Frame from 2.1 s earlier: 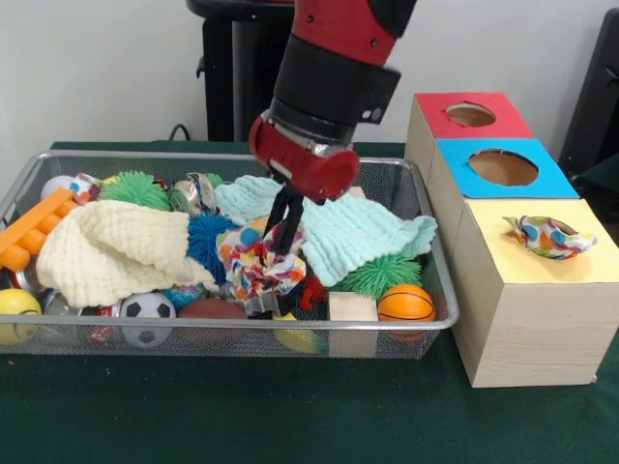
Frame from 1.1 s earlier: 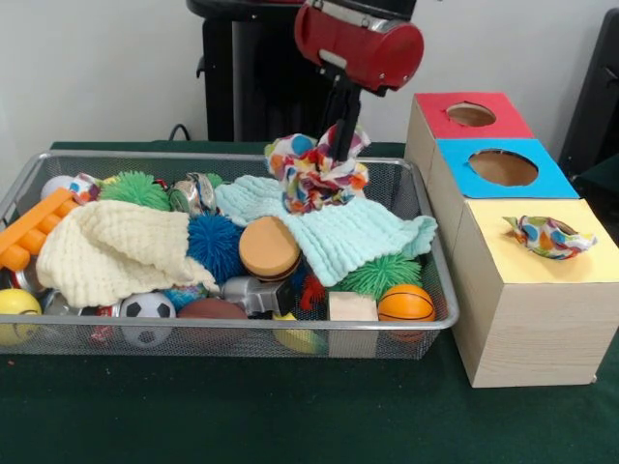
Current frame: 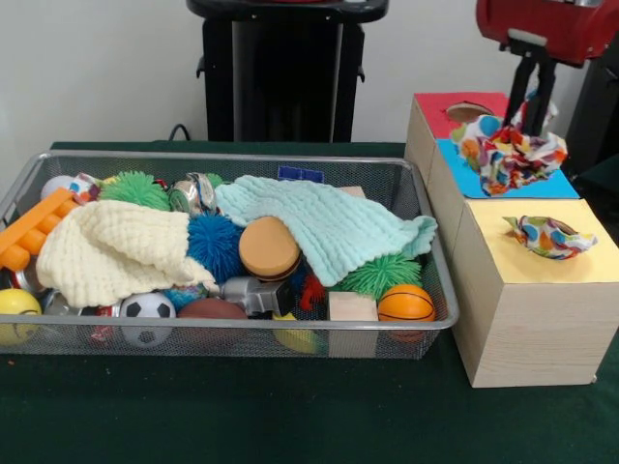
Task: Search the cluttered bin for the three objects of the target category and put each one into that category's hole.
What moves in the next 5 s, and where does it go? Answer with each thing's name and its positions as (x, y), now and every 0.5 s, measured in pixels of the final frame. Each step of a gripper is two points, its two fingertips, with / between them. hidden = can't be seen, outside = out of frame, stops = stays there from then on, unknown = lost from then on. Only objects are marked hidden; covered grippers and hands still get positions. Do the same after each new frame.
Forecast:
crumpled polka-dot paper: (509, 150) (553, 172) (554, 192) (543, 214) (541, 226) (544, 236) stops
gripper: (519, 132)/(519, 132) (561, 153)/(561, 153) (554, 181)/(554, 181) (541, 200)/(541, 200) (540, 217)/(540, 217) (546, 256)/(546, 256) (546, 258)/(546, 258) (545, 258)/(545, 258) (545, 258)/(545, 258) (542, 256)/(542, 256) (538, 255)/(538, 255)

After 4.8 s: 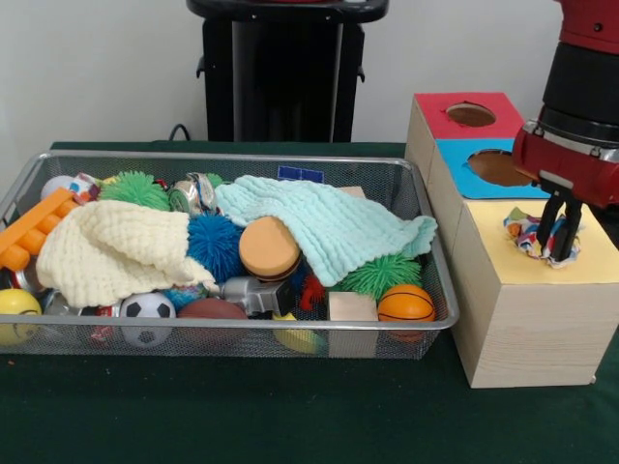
crumpled polka-dot paper: (542, 237) (540, 236) (536, 235) (535, 234) (534, 231) (532, 225) (532, 220) (532, 218) (548, 218) (556, 218) (556, 218)
gripper: (540, 256)/(540, 256) (535, 254)/(535, 254) (524, 250)/(524, 250) (503, 255)/(496, 250) (495, 262)/(466, 241) (486, 251)/(459, 230) (482, 238)/(453, 217) (481, 234)/(451, 214) (474, 230)/(443, 209) (476, 179)/(442, 157) (485, 136)/(464, 126)

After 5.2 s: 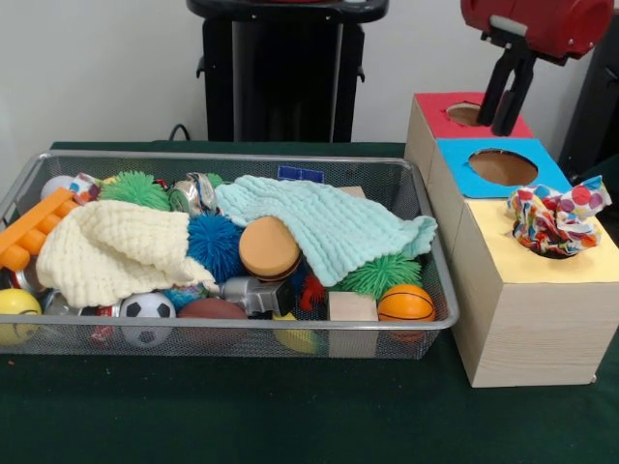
crumpled polka-dot paper: (556, 218) (556, 218) (556, 218) (556, 218) (556, 219) (553, 221) (551, 225) (551, 231) hidden hidden (552, 245)
gripper: (480, 129)/(480, 129) (548, 124)/(548, 124) (594, 138)/(594, 138) (560, 170)/(560, 170) (541, 197)/(541, 197) (529, 223)/(529, 223) (525, 230)/(525, 230) (533, 264)/(533, 264) (529, 298)/(529, 298) (530, 298)/(530, 298) (524, 274)/(524, 274)

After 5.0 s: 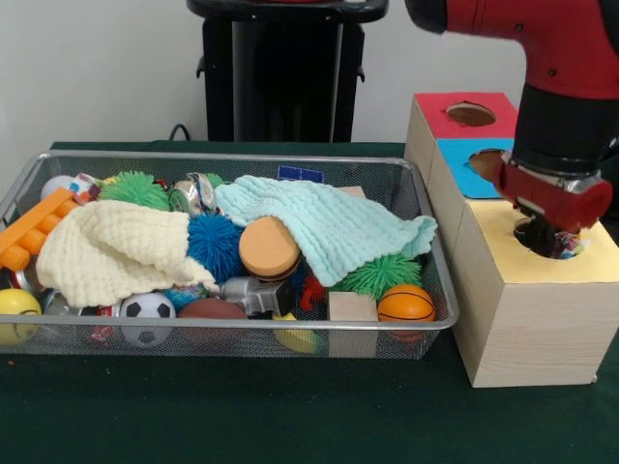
gripper: (524, 270)/(524, 270) (528, 204)/(528, 204) (536, 168)/(536, 168) (433, 129)/(433, 129) (353, 106)/(353, 106) (284, 105)/(284, 105) (201, 112)/(201, 112) (179, 115)/(179, 115) (147, 120)/(141, 110) (142, 130)/(127, 110) (139, 147)/(122, 127)

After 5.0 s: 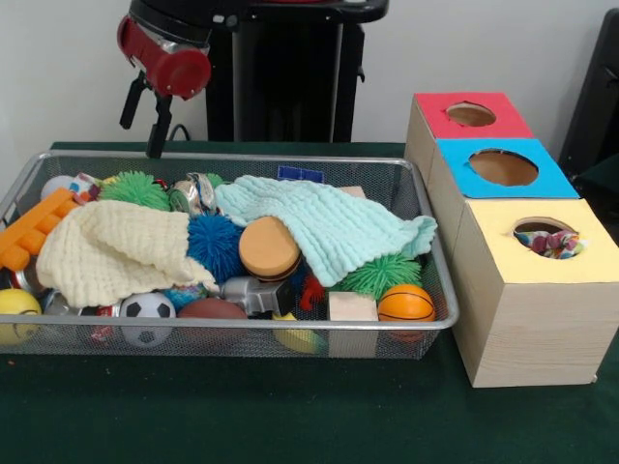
gripper: (139, 147)/(122, 127) (148, 174)/(129, 154) (138, 183)/(120, 163) (120, 177)/(103, 156) (71, 160)/(57, 140) (52, 173)/(40, 154) (102, 197)/(88, 180) (134, 196)/(118, 180) (135, 196)/(119, 179) (120, 186)/(105, 170) (108, 179)/(93, 163)

